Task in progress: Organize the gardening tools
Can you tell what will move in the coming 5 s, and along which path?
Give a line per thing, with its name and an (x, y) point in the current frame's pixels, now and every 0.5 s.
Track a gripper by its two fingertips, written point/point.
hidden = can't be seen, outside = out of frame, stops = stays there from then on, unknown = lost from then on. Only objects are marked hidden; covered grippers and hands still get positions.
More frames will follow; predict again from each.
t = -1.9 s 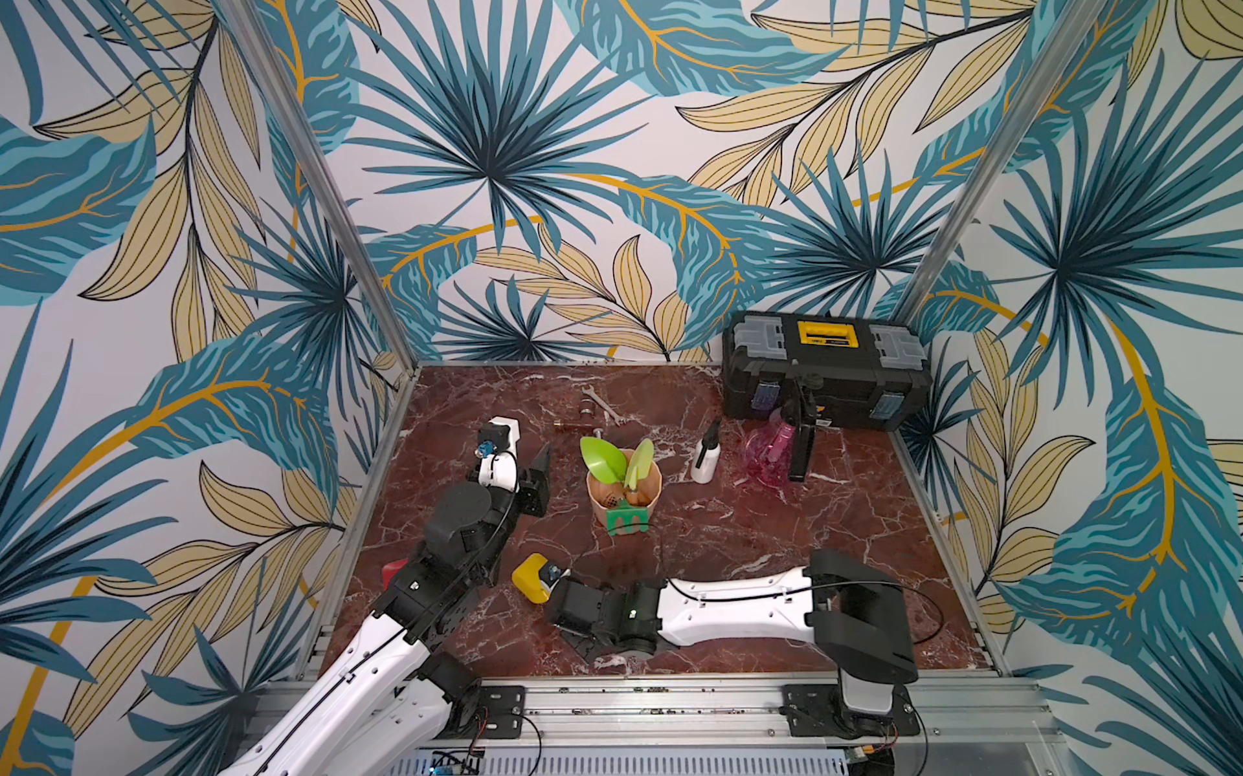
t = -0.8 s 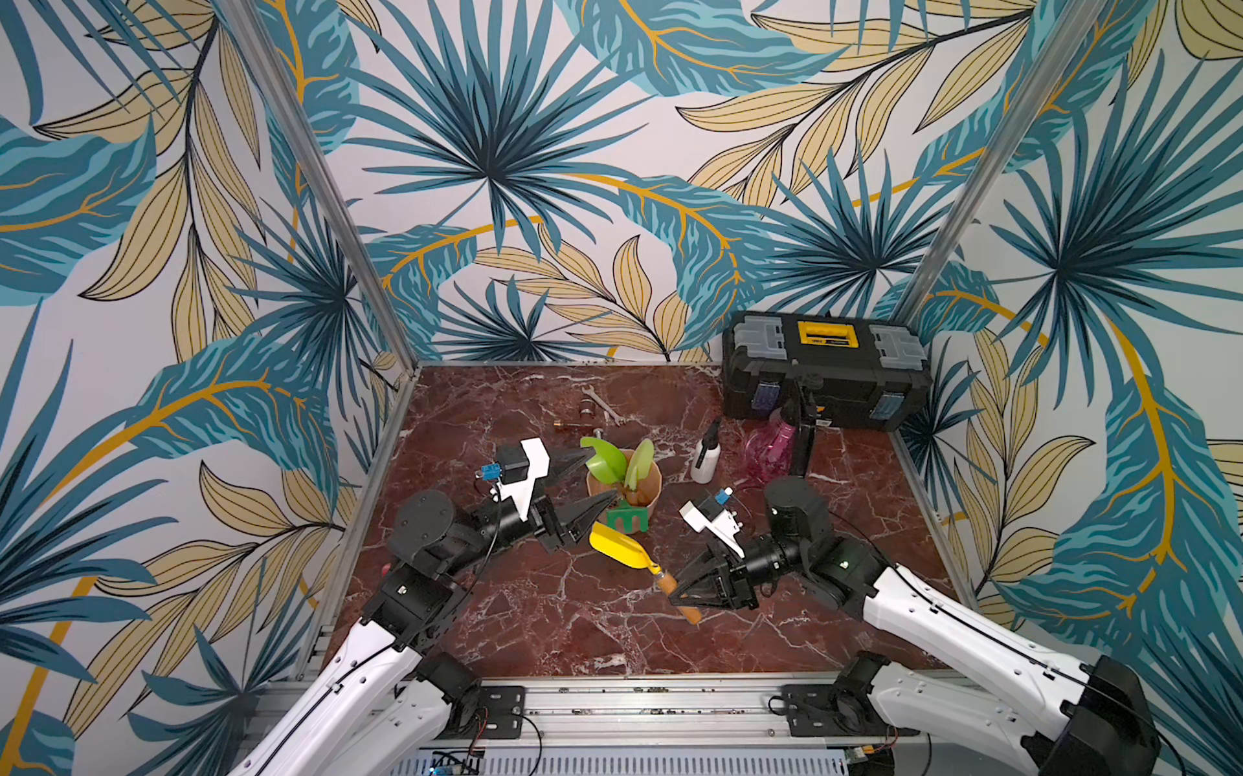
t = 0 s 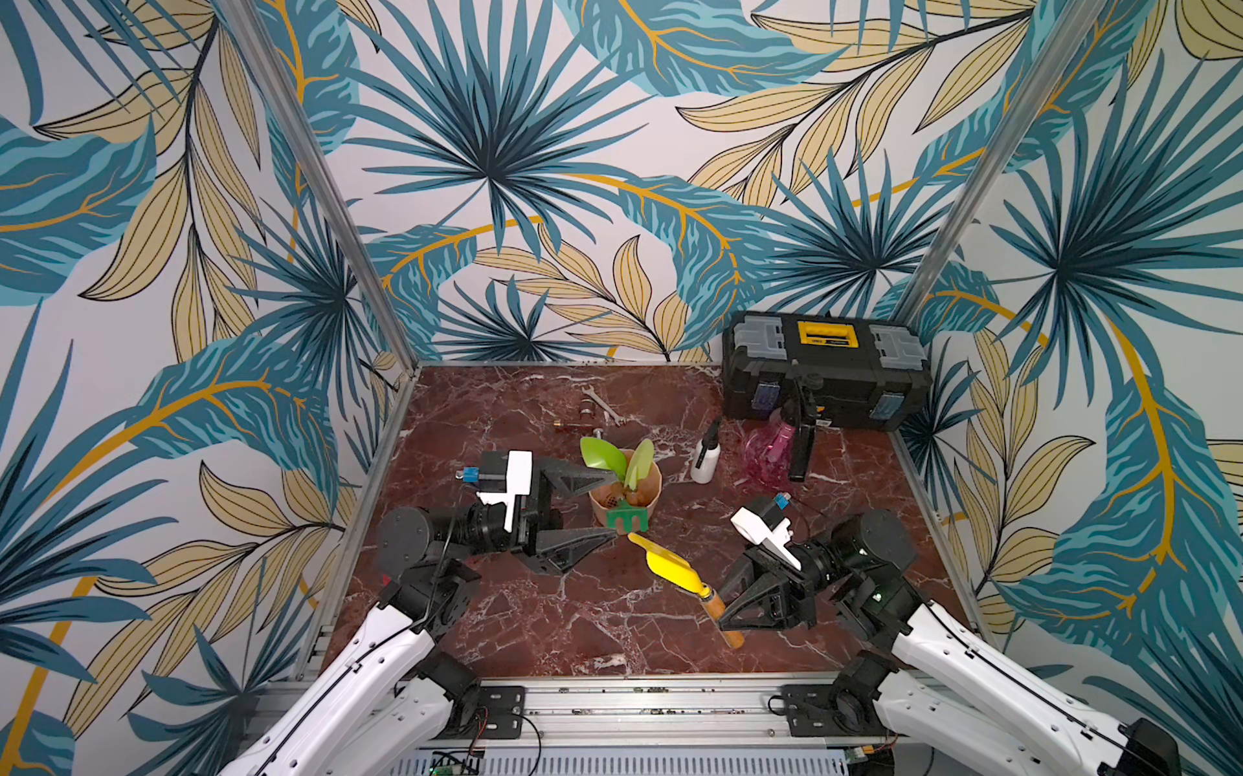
yellow shovel with wooden handle: (686, 586) (682, 582) (685, 580) (678, 568) (668, 545) (652, 491) (639, 468) (641, 473) (643, 485) (647, 493) (639, 501)
robot's left gripper: (615, 475)/(616, 525) (629, 478)/(630, 514) (624, 487)/(623, 528) (636, 503)/(634, 524) (637, 521)/(637, 522) (617, 484)/(617, 485) (602, 441)/(602, 442) (625, 455)/(626, 455) (636, 473)/(637, 473) (634, 473)/(646, 489) (591, 424)/(622, 448)
robot's right gripper: (719, 623)/(708, 612) (713, 617)/(703, 607) (715, 617)/(705, 607) (708, 608)/(698, 598) (703, 604)/(694, 594) (690, 568)/(685, 536) (700, 522)/(720, 504) (700, 525)/(719, 507) (695, 529)/(712, 512) (690, 521)/(706, 503) (625, 540)/(639, 511)

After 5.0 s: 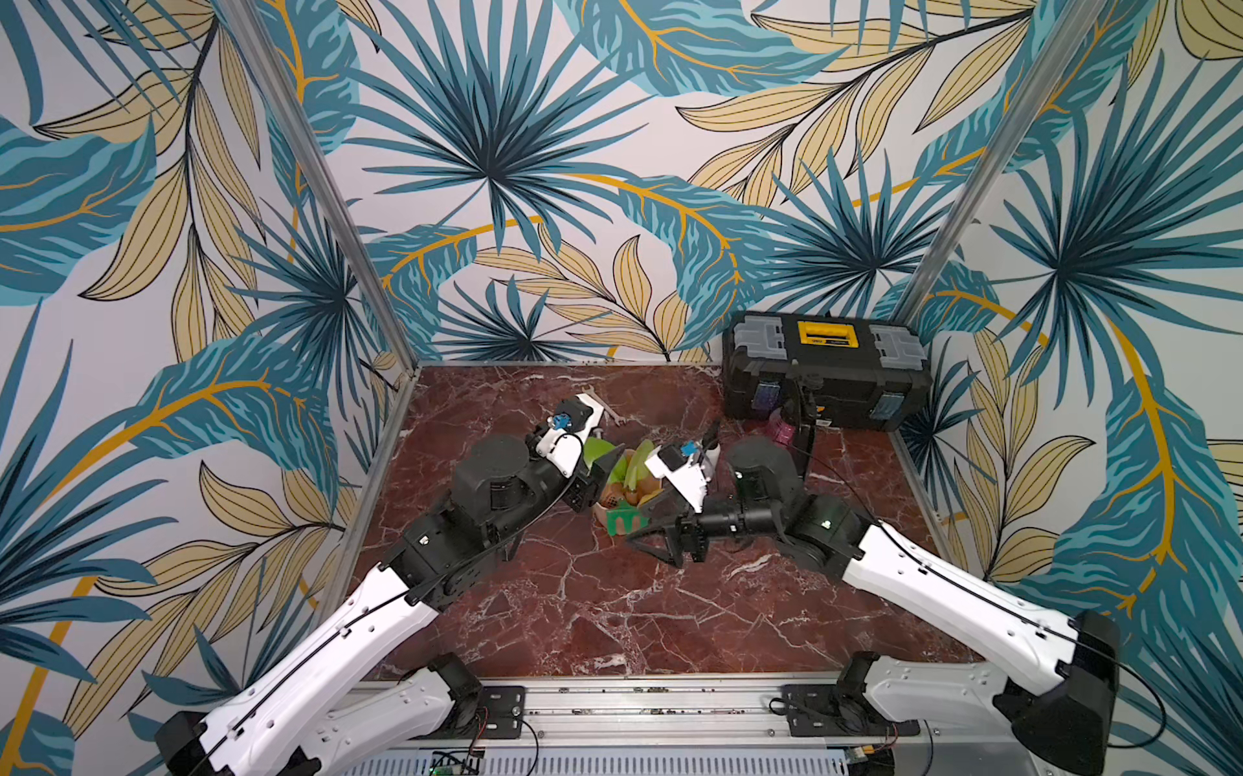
red shovel with wooden handle: hidden (435, 563) (435, 563) (435, 563) (439, 563) (460, 563) (482, 552) (541, 498) (621, 458) (635, 446) (629, 445)
robot's left gripper: (591, 424)/(622, 448) (501, 405)/(542, 419) (471, 416)/(515, 430) (474, 421)/(518, 434) (474, 426)/(518, 439) (475, 427)/(519, 440) (477, 428)/(521, 442) (488, 427)/(533, 442) (538, 420)/(581, 425) (588, 418)/(609, 416) (608, 417)/(609, 417)
robot's right gripper: (626, 540)/(639, 510) (551, 548)/(558, 514) (503, 559)/(506, 519) (484, 572)/(484, 526) (483, 573)/(483, 540) (485, 573)/(484, 563) (510, 562)/(512, 552) (576, 519)/(584, 510) (657, 507)/(666, 500) stops

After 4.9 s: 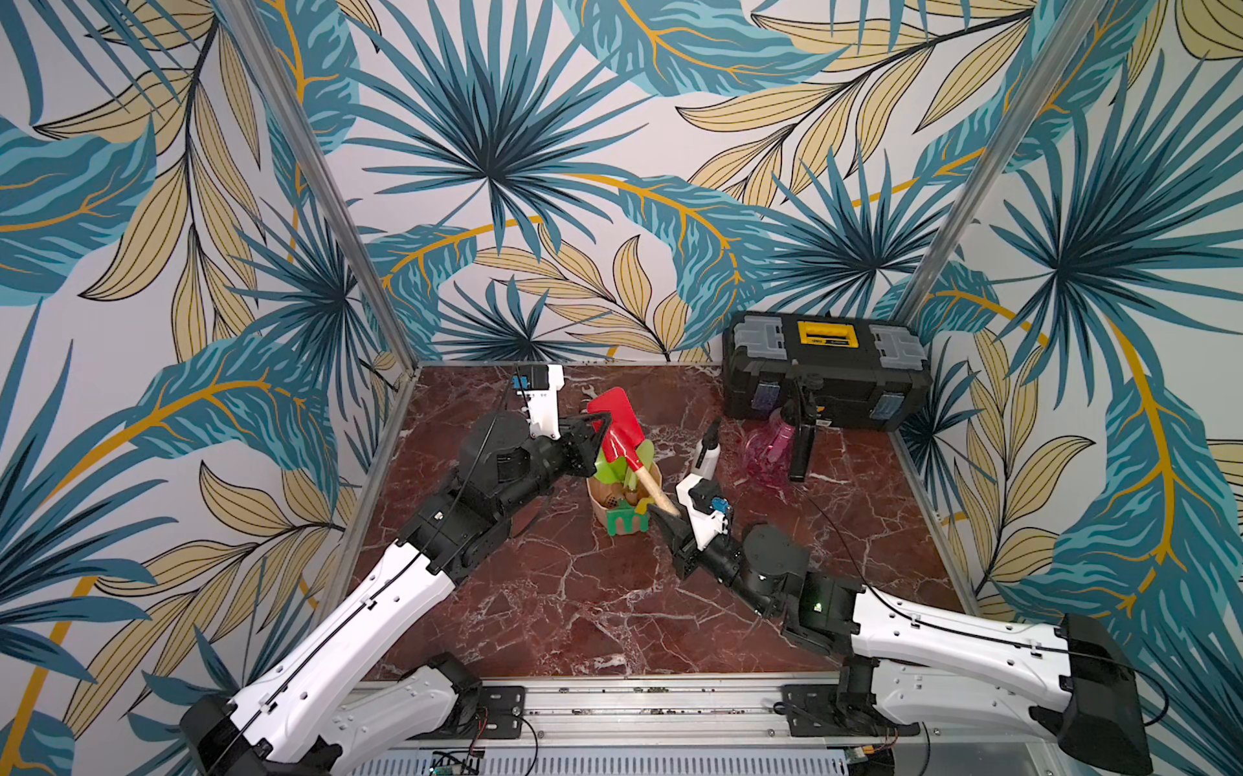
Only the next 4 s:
red shovel with wooden handle: (631, 446) (616, 435) (606, 451) (606, 463) (608, 470) (608, 477) stops
robot's left gripper: (606, 418)/(609, 418) (590, 403)/(592, 404) (592, 422)/(594, 423) (593, 433)/(595, 434) (590, 445)/(592, 446) (595, 453)/(598, 456) (576, 451)/(601, 467) (508, 451)/(562, 468) (468, 496)/(519, 501)
robot's right gripper: (649, 506)/(658, 498) (656, 518)/(692, 493) (676, 521)/(713, 500) (673, 525)/(708, 503) (671, 528)/(705, 507) (672, 529)/(706, 508) (689, 516)/(736, 498) (775, 490)/(828, 493) (809, 492)/(858, 508)

